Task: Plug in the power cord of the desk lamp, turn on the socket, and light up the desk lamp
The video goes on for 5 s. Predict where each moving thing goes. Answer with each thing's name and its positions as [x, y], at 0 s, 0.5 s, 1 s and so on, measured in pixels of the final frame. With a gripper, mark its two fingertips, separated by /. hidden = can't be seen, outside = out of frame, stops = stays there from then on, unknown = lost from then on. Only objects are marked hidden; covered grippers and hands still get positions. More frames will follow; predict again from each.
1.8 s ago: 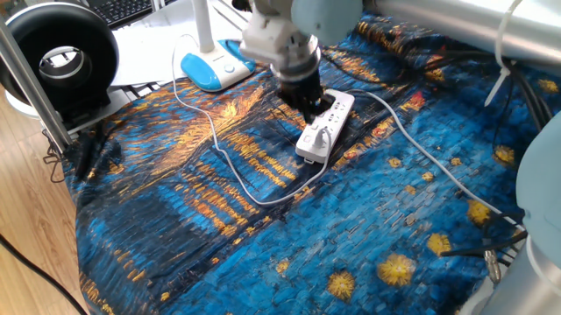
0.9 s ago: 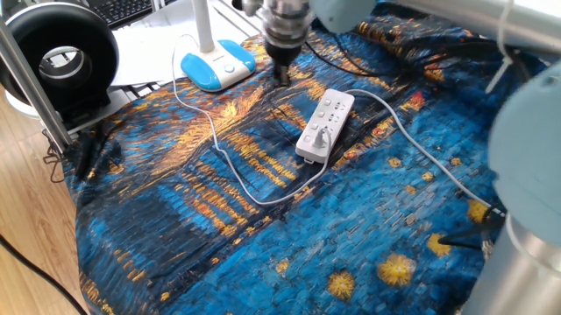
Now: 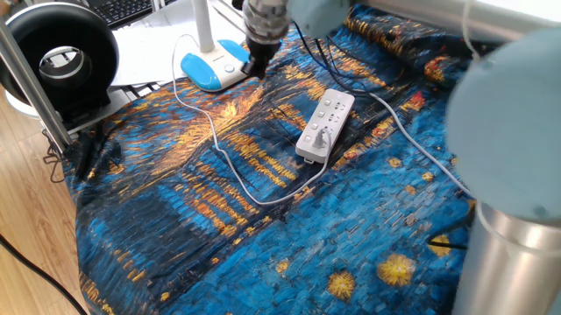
gripper: [260, 77]/[260, 77] [246, 69]/[246, 68] [247, 71]/[248, 71] [241, 68]/[241, 68] [228, 66]/[228, 65] [222, 65]/[222, 64] [223, 64]/[224, 64] [228, 66]/[228, 66] [229, 68]/[230, 68] [226, 64]/[227, 63] [224, 66]/[225, 65]

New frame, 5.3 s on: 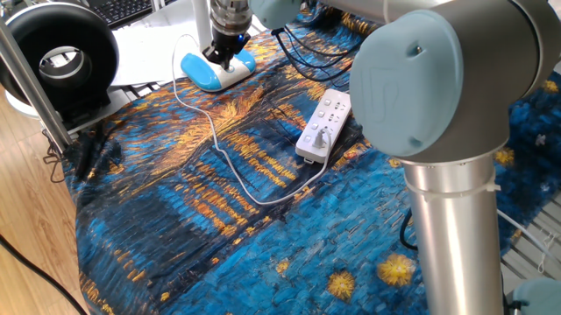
gripper: [224, 67]/[225, 67] [226, 67]/[226, 67] [227, 65]/[227, 65] [225, 65]/[225, 64] [224, 61]/[225, 61] [226, 63]/[226, 63] [228, 67]/[228, 67] [230, 69]/[230, 68] [231, 66]/[231, 66] [236, 67]/[236, 67] [248, 69]/[248, 69]

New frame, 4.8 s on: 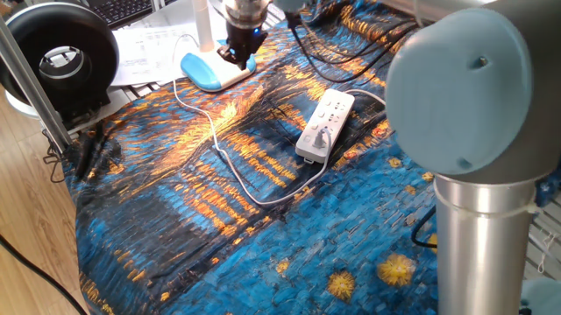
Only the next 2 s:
gripper: [241, 68]/[242, 68] [252, 69]/[252, 69] [255, 65]/[255, 65] [254, 63]/[255, 63] [253, 60]/[253, 60]

